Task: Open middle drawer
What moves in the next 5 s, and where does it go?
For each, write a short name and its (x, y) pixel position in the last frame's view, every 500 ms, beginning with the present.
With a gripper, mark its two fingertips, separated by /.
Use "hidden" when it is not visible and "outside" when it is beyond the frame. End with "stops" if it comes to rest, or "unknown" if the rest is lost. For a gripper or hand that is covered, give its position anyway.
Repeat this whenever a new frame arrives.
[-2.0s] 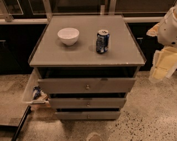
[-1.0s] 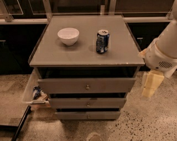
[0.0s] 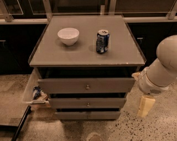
robot gripper: (132, 75)/(140, 117) (130, 81)/(136, 120) (127, 86)/(132, 122) (124, 89)/(128, 124) (122, 91)/(126, 126) (120, 94)/(123, 128) (117, 97)/(119, 129) (115, 97)/(117, 128) (113, 97)/(115, 128) (111, 97)/(113, 125) (110, 95)/(111, 123)

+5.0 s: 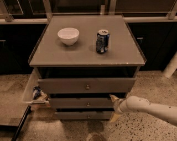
gray drawer with round knob: (87, 100) (87, 100) (87, 100) (87, 100) (87, 100) (87, 101) (87, 101) (87, 102) (87, 102) (87, 104) (87, 105)
robot gripper: (110, 95)/(111, 123) (108, 93)/(109, 119) (107, 93)/(107, 117) (106, 93)/(106, 114) (105, 94)/(105, 111) (105, 95)/(104, 109) (105, 97)/(104, 107) (105, 98)/(104, 107) (105, 99)/(105, 108) (107, 102)/(107, 111) (108, 102)/(109, 115)

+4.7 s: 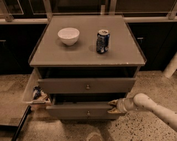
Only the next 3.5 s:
gray drawer with round knob: (87, 105) (87, 105) (87, 105) (87, 108) (86, 113) stops
robot gripper: (108, 103)/(108, 112) (109, 102)/(110, 117) (109, 101)/(111, 123) (110, 109)/(112, 124) (113, 122)/(113, 128) (113, 122)/(114, 128) (113, 120)/(115, 130) (113, 114)/(119, 136)

